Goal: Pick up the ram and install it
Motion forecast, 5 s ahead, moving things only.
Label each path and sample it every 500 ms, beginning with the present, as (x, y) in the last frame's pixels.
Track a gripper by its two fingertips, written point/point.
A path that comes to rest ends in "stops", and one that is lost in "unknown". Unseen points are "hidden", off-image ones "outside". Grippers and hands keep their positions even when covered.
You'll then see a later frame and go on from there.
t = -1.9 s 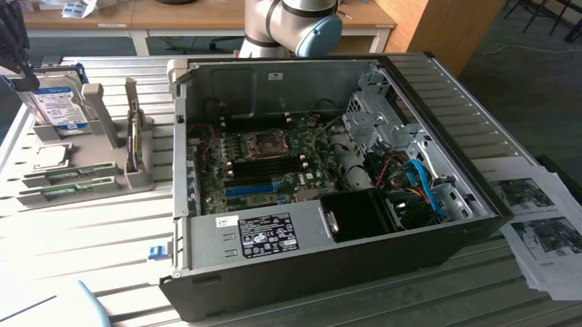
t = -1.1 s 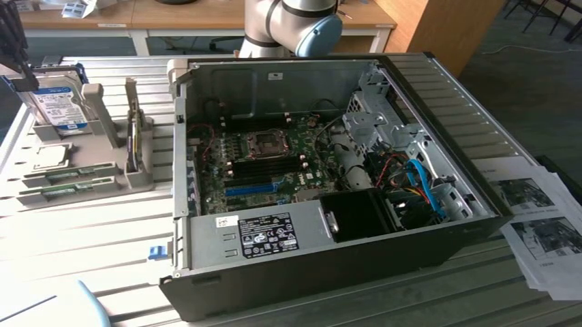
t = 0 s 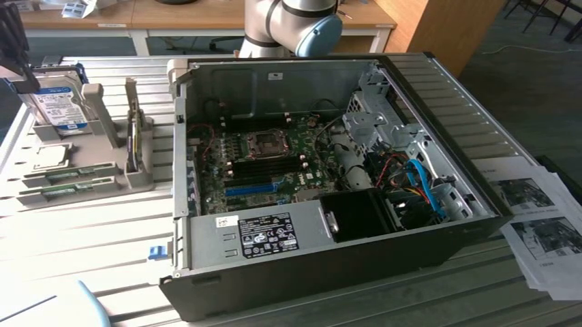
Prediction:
black robot gripper: (27, 93)/(31, 82) (28, 94)/(32, 83) (30, 96)/(34, 85) (33, 99)/(36, 89) (35, 103)/(37, 92) (37, 106)/(39, 95) (39, 109)/(41, 98) (40, 112)/(43, 101) stops

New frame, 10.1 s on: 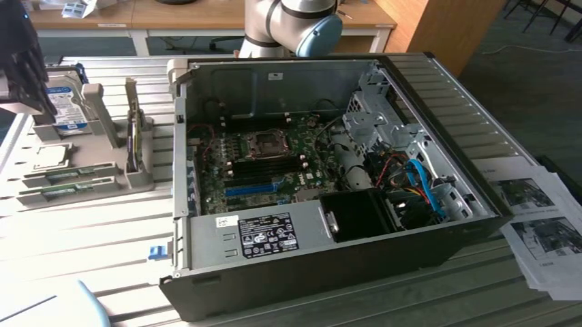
black robot gripper: (45, 124)/(48, 112) (46, 125)/(49, 113) (47, 127)/(50, 115) (48, 129)/(52, 117) (50, 131)/(54, 120) (52, 134)/(56, 123) (54, 137)/(58, 126) (56, 140)/(59, 128) (58, 143)/(61, 131) (60, 145)/(63, 133) (61, 148)/(64, 136)

